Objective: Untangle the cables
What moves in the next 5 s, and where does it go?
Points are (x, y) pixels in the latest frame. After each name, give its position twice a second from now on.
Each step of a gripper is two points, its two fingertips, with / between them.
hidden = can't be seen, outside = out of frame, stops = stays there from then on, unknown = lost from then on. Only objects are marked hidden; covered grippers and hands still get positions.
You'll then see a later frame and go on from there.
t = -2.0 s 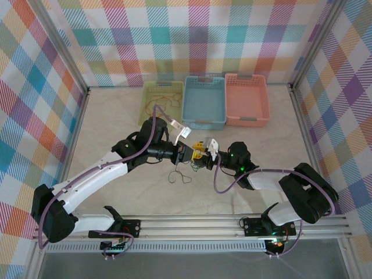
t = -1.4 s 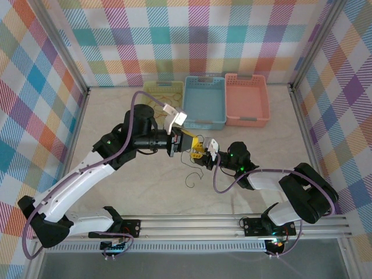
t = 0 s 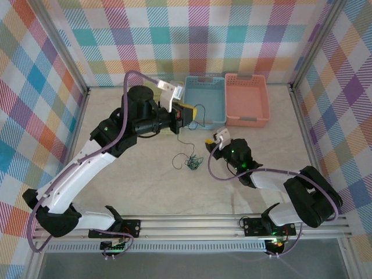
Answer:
black cable: (188, 138) (197, 99) (201, 99) (203, 108) stops
robot's left gripper: (196, 111)/(196, 111) (204, 62)/(204, 62) (207, 61)/(207, 61) (201, 83)/(211, 83) (187, 100)/(197, 102) (170, 144)/(180, 144) (158, 143)/(168, 143) (155, 142)/(165, 142) (155, 142)/(165, 142) (155, 142)/(165, 142) (175, 148)/(183, 151)
robot's right gripper: (207, 139)/(214, 135) (222, 132)/(229, 130) (222, 133)/(228, 132) (221, 135)/(227, 133) (212, 136)/(218, 133) (195, 145)/(200, 141) (187, 154)/(193, 147) (187, 158)/(192, 153) (188, 159)/(190, 156) (189, 157)/(189, 157) (192, 151)/(192, 151)

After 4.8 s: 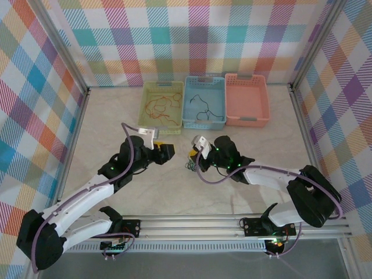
black cable: (192, 163) (196, 157) (195, 163) (195, 163) (194, 163) (190, 163) (181, 161) (192, 162) (192, 160) (194, 145) (186, 137)
green cable: (192, 165) (197, 159) (195, 167) (196, 167) (195, 167) (191, 167) (181, 166) (193, 167) (192, 167) (198, 164) (195, 167)
robot's left gripper: (166, 144)/(174, 146) (183, 154)/(190, 156) (187, 156)/(194, 158) (188, 156)/(193, 158) (190, 156)/(191, 156) (189, 155)/(190, 155) (185, 149)/(186, 150) (188, 150)/(189, 150) (196, 143)/(196, 143) (189, 121)/(190, 121) (176, 112)/(177, 112)
robot's right gripper: (190, 154)/(190, 154) (193, 146)/(193, 146) (192, 146)/(192, 145) (191, 148)/(191, 148) (190, 150)/(190, 149) (189, 151)/(192, 147) (190, 153)/(194, 144) (186, 160)/(189, 150) (187, 157)/(188, 152) stops

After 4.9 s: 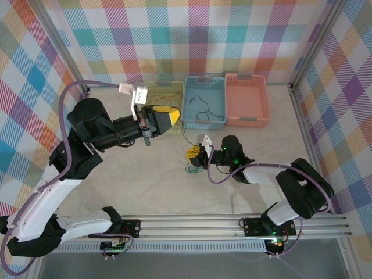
black cable: (188, 138) (179, 135) (173, 138) (170, 147) (167, 157) (171, 164) stops
robot's left gripper: (179, 113)/(179, 113) (162, 111)/(163, 111) (147, 110)/(148, 111) (140, 124)/(140, 124) (133, 149)/(133, 149) (133, 163)/(147, 163) (172, 156)/(186, 161) (182, 153)/(194, 158) (185, 151)/(192, 155) (190, 153)/(190, 153) (182, 150)/(186, 152)
robot's right gripper: (186, 156)/(188, 152) (187, 154)/(188, 151) (188, 152)/(189, 150) (190, 149)/(190, 149) stops

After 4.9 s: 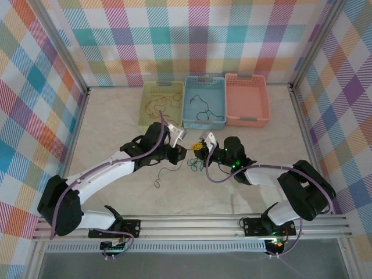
black cable: (174, 166) (174, 167) (174, 167) (179, 165) (184, 163) (189, 165) (194, 169) (199, 173) (196, 168) (193, 163) (189, 159)
green cable: (196, 163) (196, 164) (196, 164) (195, 163) (193, 162) (194, 162) (196, 161) (199, 160) (195, 161) (191, 162) (188, 163)
robot's left gripper: (186, 152)/(186, 152) (177, 149)/(186, 155) (184, 149)/(191, 158) (188, 151)/(189, 152) (189, 149)/(189, 149) (195, 156)/(195, 156) (198, 160)/(198, 160) (197, 156)/(197, 157) (194, 146)/(194, 146) (192, 141)/(192, 141) (187, 135)/(187, 136)
robot's right gripper: (192, 148)/(192, 147) (191, 148)/(192, 147) (191, 148)/(192, 148) (191, 148)/(192, 147) (191, 148)/(192, 146) (190, 148)/(192, 145) (190, 149)/(193, 145) (190, 148)/(193, 145) (191, 149)/(193, 145) (192, 148)/(194, 145) (200, 143)/(204, 140)

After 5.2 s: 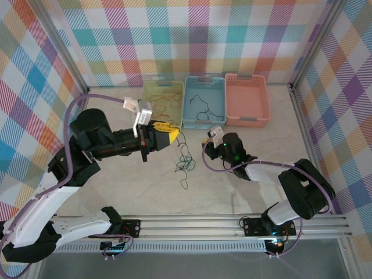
black cable: (184, 157) (178, 135) (202, 102) (207, 99) (210, 105) (209, 103) stops
robot's left gripper: (179, 131)/(179, 131) (177, 110)/(178, 110) (192, 70)/(193, 70) (201, 50)/(201, 50) (202, 77)/(207, 77) (198, 86)/(211, 87) (169, 113)/(184, 116) (157, 148)/(170, 150) stops
robot's right gripper: (203, 142)/(207, 140) (209, 140)/(214, 138) (221, 136)/(226, 135) (221, 136)/(226, 135) (219, 136)/(224, 135) (218, 136)/(223, 135) (206, 138)/(212, 135) (191, 148)/(197, 144) (185, 155)/(190, 151) (185, 158)/(188, 157) (186, 158)/(186, 158)

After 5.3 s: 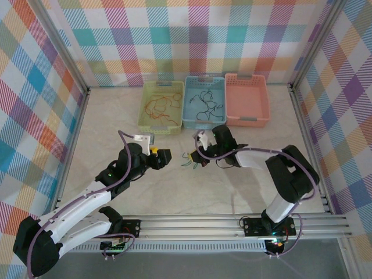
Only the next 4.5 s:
green cable: (190, 160) (187, 156) (186, 157) (186, 157) (184, 154) (180, 148) (178, 143) (183, 145) (179, 153) (176, 161)
robot's left gripper: (158, 149)/(169, 150) (167, 152)/(178, 154) (174, 148)/(185, 151) (180, 147)/(185, 148) (177, 146)/(177, 146) (147, 142)/(148, 142) (138, 146)/(139, 146) (142, 143)/(150, 142) (169, 133)/(181, 133) (179, 151)/(187, 151)
robot's right gripper: (189, 156)/(189, 156) (188, 153)/(188, 152) (187, 153)/(187, 153) (187, 154)/(187, 154) (188, 151)/(188, 151) (198, 141)/(198, 140) (203, 137)/(203, 137) (204, 140)/(204, 140) (193, 149)/(193, 149) (193, 149)/(193, 148)

